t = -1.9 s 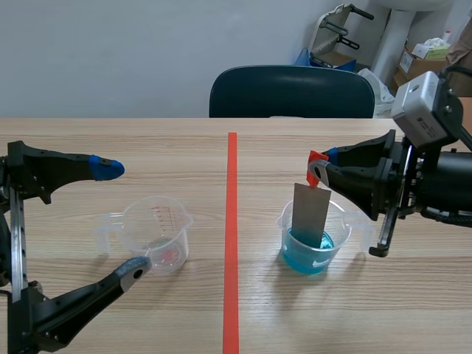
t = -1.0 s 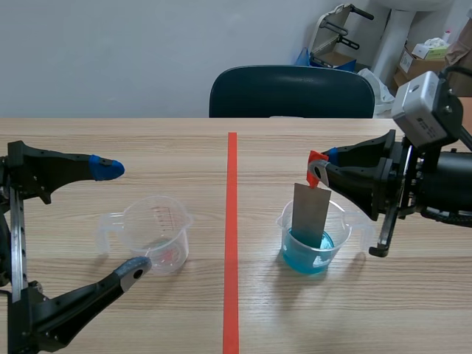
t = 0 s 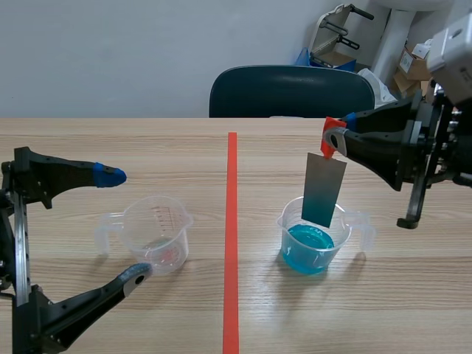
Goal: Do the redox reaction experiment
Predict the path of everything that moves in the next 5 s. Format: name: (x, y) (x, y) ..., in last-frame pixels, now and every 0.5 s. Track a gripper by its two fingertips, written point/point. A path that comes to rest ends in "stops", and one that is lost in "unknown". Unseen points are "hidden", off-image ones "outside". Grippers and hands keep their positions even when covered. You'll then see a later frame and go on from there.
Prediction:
metal strip with red tape tab: (324, 181) (328, 159) (327, 137) (329, 118) (335, 103) stops
robot's right gripper: (335, 130)/(335, 129) (337, 104)/(338, 103) (342, 62)/(342, 61) (343, 29)/(344, 28) outside stops

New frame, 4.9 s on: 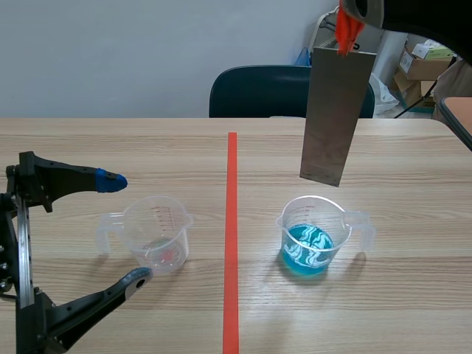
robot's left gripper: (120, 188)/(143, 266) (120, 188)/(143, 266) (131, 224)/(131, 224) (177, 195)/(177, 195) (268, 196)/(268, 196) (281, 198)/(281, 198) (281, 184)/(281, 184) (281, 184)/(281, 184) (245, 189)/(245, 189) (122, 149)/(156, 221) (34, 160)/(64, 244)

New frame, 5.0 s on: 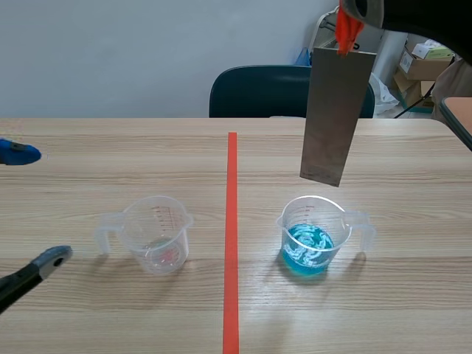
metal strip with red tape tab: (338, 102) (338, 102) (338, 102) (338, 102) (337, 101) (337, 100) (337, 100) (337, 100) (337, 100) (334, 89) (318, 80)
robot's left gripper: (34, 160)/(64, 244) outside outside outside outside outside outside outside outside outside outside

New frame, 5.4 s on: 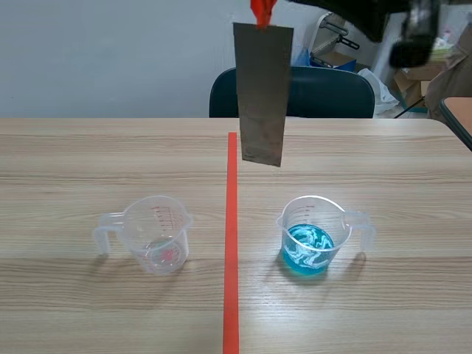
metal strip with red tape tab: (263, 78) (162, 83) (123, 101) (91, 116) (91, 116) (91, 116) (91, 116) (91, 116) (91, 116) (91, 116) (120, 139)
robot's right gripper: outside outside (75, 8)/(76, 7) (46, 14)/(47, 14) (46, 14)/(47, 14) (46, 14)/(47, 14) (46, 14)/(47, 14) (46, 14)/(47, 14) (46, 14)/(47, 14) (46, 14)/(47, 14) (89, 56)/(89, 55)

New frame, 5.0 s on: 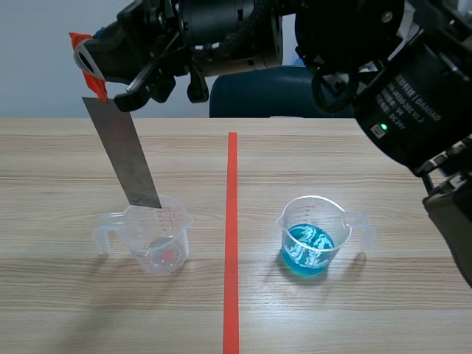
metal strip with red tape tab: (120, 139) (131, 165) (142, 192) (149, 202) (150, 205) (139, 218) (129, 231) (120, 241) stops
robot's right gripper: (89, 56)/(89, 55) (104, 96)/(105, 96) (122, 140)/(123, 139) (125, 150)/(126, 149) (127, 153)/(127, 153) (129, 173)/(136, 161) (101, 196)/(137, 140) (75, 258)/(113, 190) stops

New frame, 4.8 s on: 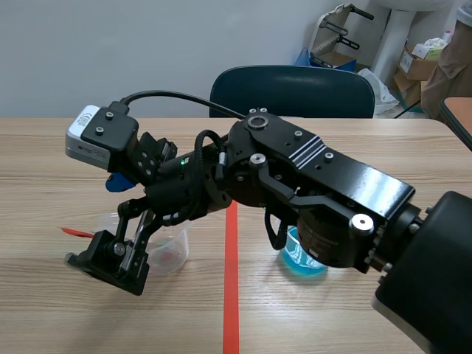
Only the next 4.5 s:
metal strip with red tape tab: (120, 241) (120, 241) (120, 241) (120, 241) (120, 241) (120, 241) (120, 241) (139, 249) stops
robot's left gripper: outside outside outside outside outside outside outside (91, 152)/(125, 222) (82, 68)/(138, 145) (71, 31)/(138, 107)
robot's right gripper: (74, 256)/(112, 188) (74, 256)/(112, 188) (74, 256)/(112, 188) (74, 256)/(112, 188) (74, 255)/(112, 188) (52, 177)/(105, 103) (196, 131)/(262, 68) (291, 182)/(365, 128) (299, 188)/(375, 138) (299, 186)/(375, 136)

